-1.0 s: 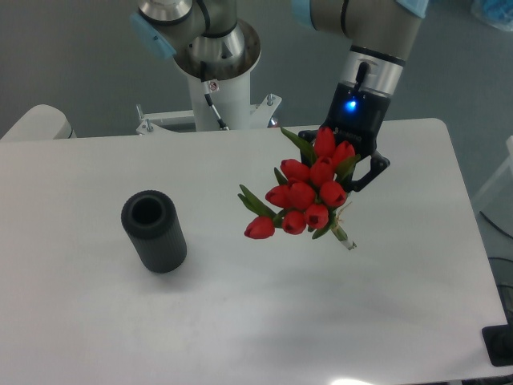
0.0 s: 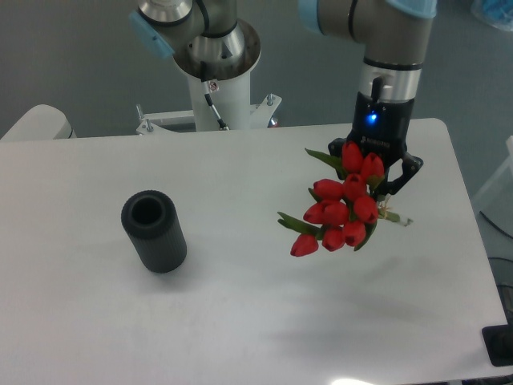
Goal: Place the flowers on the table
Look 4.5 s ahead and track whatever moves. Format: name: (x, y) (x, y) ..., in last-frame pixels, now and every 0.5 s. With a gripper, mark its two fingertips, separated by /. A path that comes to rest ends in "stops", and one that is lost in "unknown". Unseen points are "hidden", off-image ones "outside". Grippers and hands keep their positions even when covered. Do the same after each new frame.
red tulip bouquet: (344, 203) (327, 229) (289, 253) (279, 280) (287, 301) (307, 324) (309, 330) stops
gripper: (375, 213)/(355, 207) (359, 225)/(343, 219) (309, 251)/(297, 242) (295, 274)/(283, 265) (300, 289)/(288, 280) (312, 298)/(280, 272) (328, 294)/(292, 269) (354, 274)/(313, 246) (402, 232)/(364, 197) (436, 205)/(402, 169)

